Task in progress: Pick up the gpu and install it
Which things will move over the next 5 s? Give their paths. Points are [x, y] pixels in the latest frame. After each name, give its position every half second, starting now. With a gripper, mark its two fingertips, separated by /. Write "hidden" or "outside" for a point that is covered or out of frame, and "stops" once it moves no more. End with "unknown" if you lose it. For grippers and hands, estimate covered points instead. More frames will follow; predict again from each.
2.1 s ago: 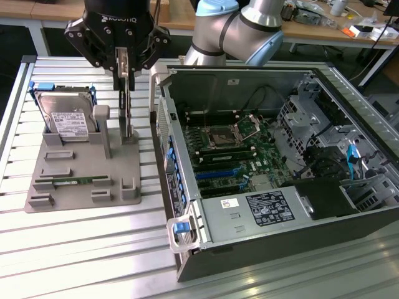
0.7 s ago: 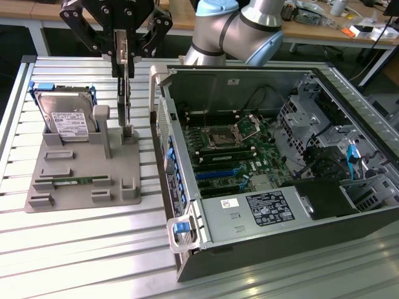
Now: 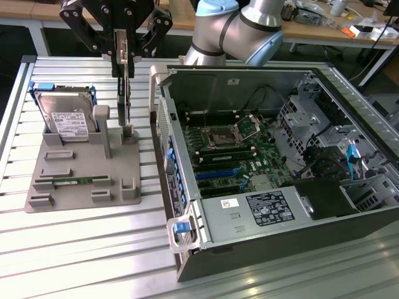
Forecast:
graphics card: [123, 81] [128, 81] [134, 80] [139, 80] [147, 80] [156, 80] [164, 80] [173, 81] [183, 81] [193, 81] [204, 81]
gripper: [131, 74]/[119, 74] [133, 74]/[121, 74] [143, 74]/[131, 74] [148, 74]/[136, 74] [155, 74]/[144, 74] [161, 74]/[150, 74] [170, 74]/[159, 74] [181, 74]/[170, 74] [190, 74]/[180, 74] [199, 74]/[189, 74] [210, 74]/[200, 74]

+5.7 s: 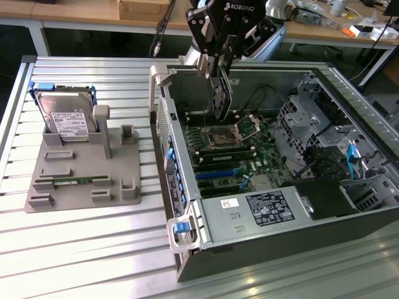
graphics card: [218, 82] [226, 82] [234, 82] [241, 82] [249, 81] [256, 81] [262, 81] [267, 80] [273, 80] stops
gripper: [224, 74]/[215, 74] [234, 74]/[224, 74] [239, 74]/[229, 74] [248, 74]/[239, 74] [255, 74]/[246, 74] [261, 74]/[252, 74] [268, 74]/[259, 74] [275, 74]/[266, 74] [281, 74]/[272, 74] stops

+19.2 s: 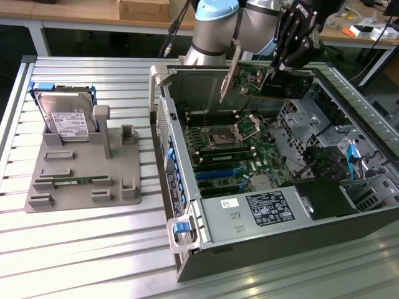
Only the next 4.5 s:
graphics card: [270, 81] [270, 81] [270, 82] [270, 82] [270, 82] [270, 83] [267, 86] [265, 89] [263, 93] [261, 96]
gripper: [273, 72]/[276, 78] [273, 72]/[276, 78] [272, 72]/[276, 78] [272, 73]/[277, 78] [272, 73]/[276, 78] [272, 73]/[276, 78] [271, 75]/[275, 81] [268, 78]/[272, 84] [266, 81]/[270, 87] [264, 86]/[268, 92]

